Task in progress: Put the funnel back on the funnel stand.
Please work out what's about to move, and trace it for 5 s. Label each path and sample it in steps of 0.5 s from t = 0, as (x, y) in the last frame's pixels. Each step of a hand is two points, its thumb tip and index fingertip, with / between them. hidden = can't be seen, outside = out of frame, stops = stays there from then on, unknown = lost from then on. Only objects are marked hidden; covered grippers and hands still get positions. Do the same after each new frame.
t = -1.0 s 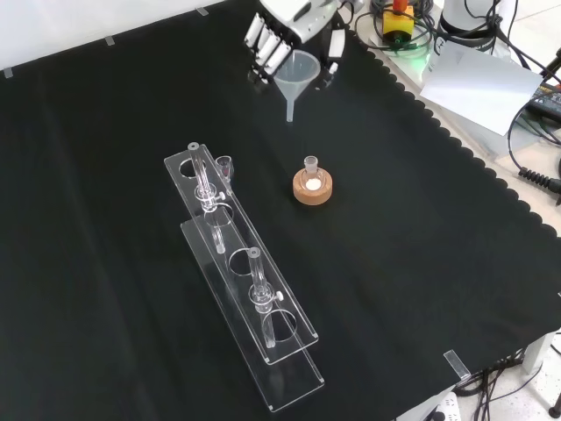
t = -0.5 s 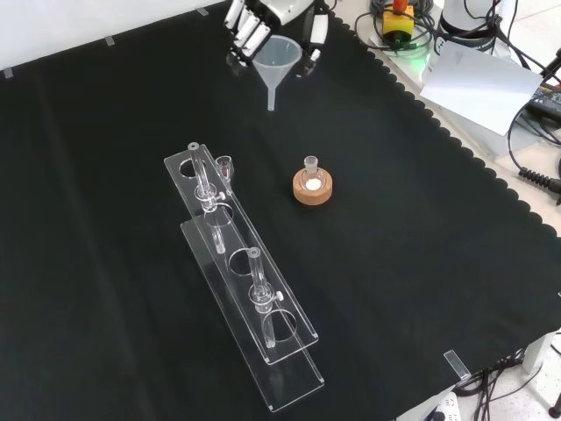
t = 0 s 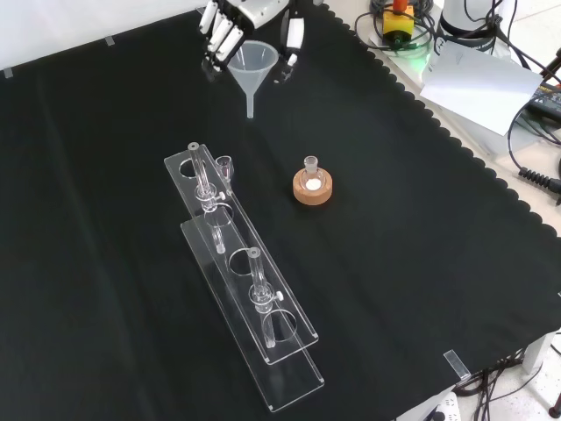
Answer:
translucent plastic funnel: (252, 69) (231, 81) (213, 94) (197, 108) (189, 119) (187, 128) (188, 137) (186, 142) (184, 153) stops
white five-fingered robot hand: (278, 81)/(215, 77) (258, 91)/(192, 90) (240, 104)/(174, 104) (225, 118)/(157, 120) (216, 131)/(151, 133) (213, 140)/(147, 143) (216, 147)/(148, 152) (214, 152)/(147, 159) (218, 152)/(142, 163) (227, 147)/(142, 155) (242, 116)/(155, 118)

